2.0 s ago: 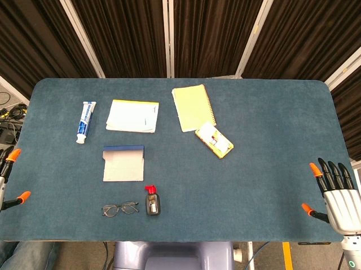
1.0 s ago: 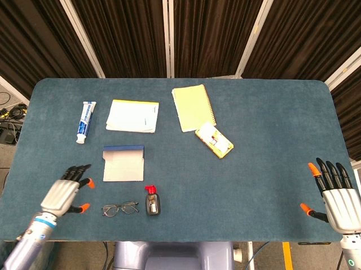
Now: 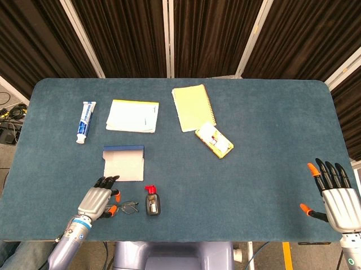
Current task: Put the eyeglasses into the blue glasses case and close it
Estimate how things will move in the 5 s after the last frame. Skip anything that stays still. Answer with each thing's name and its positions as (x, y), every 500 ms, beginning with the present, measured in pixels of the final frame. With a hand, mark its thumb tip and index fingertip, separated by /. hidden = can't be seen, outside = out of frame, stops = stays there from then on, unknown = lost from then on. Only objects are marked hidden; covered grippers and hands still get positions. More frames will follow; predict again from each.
thin-framed eyeglasses: (120, 209) (120, 209) (121, 209) (120, 205) (119, 197) (120, 175) (121, 163) (121, 157) (122, 159) (123, 158) (124, 157)
left robot hand: (116, 206)/(118, 201) (118, 207)/(121, 203) (120, 208)/(122, 205) (120, 205)/(121, 203) (119, 197)/(120, 195) (121, 175)/(121, 173) (121, 163)/(122, 161) (121, 158)/(123, 149) (121, 161)/(126, 135) (123, 160)/(130, 130) (125, 157)/(132, 128)
right robot hand: (301, 204)/(308, 164) (300, 205)/(308, 164) (300, 205)/(307, 164) (300, 205)/(307, 164) (300, 205)/(306, 164) (300, 204)/(307, 163) (301, 202)/(308, 161) (301, 201)/(308, 161) (302, 201)/(309, 161) (303, 200)/(311, 160) (305, 199)/(314, 159)

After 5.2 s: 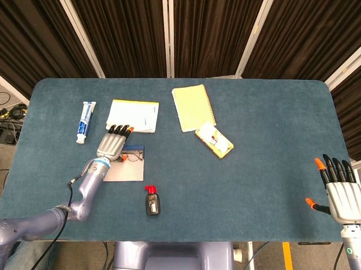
thin-framed eyeglasses: (125, 156) (125, 154) (125, 154) (125, 154) (125, 154) (125, 154) (125, 154) (125, 153) (125, 151) (126, 147) (126, 147)
blue glasses case: (124, 164) (124, 164) (124, 164) (124, 164) (124, 164) (124, 164) (124, 164) (124, 163) (124, 160) (124, 152) (125, 151)
left robot hand: (126, 156)/(133, 128) (127, 152)/(134, 122) (124, 156)/(132, 126) (119, 168)/(129, 138) (118, 180)/(128, 151) (122, 183)/(132, 154) (124, 183)/(133, 154) (124, 182)/(133, 154) (124, 178)/(133, 152) (123, 167)/(131, 145) (121, 165)/(126, 156)

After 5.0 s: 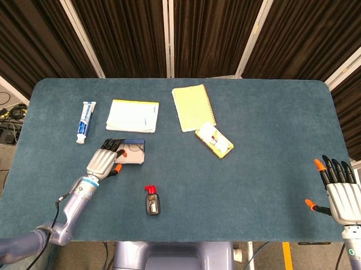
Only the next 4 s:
thin-framed eyeglasses: (126, 147) (126, 151) (121, 167) (115, 174) hidden hidden hidden hidden hidden
blue glasses case: (125, 151) (125, 156) (119, 168) (115, 176) (117, 178) (117, 178) (117, 178) (118, 174) (118, 173)
left robot hand: (121, 165)/(126, 156) (119, 169)/(122, 165) (109, 173)/(111, 172) (106, 177)/(109, 175) (112, 175)/(117, 163) (112, 176)/(122, 144) (113, 186)/(128, 157) (117, 180)/(128, 164) (113, 184)/(126, 155)

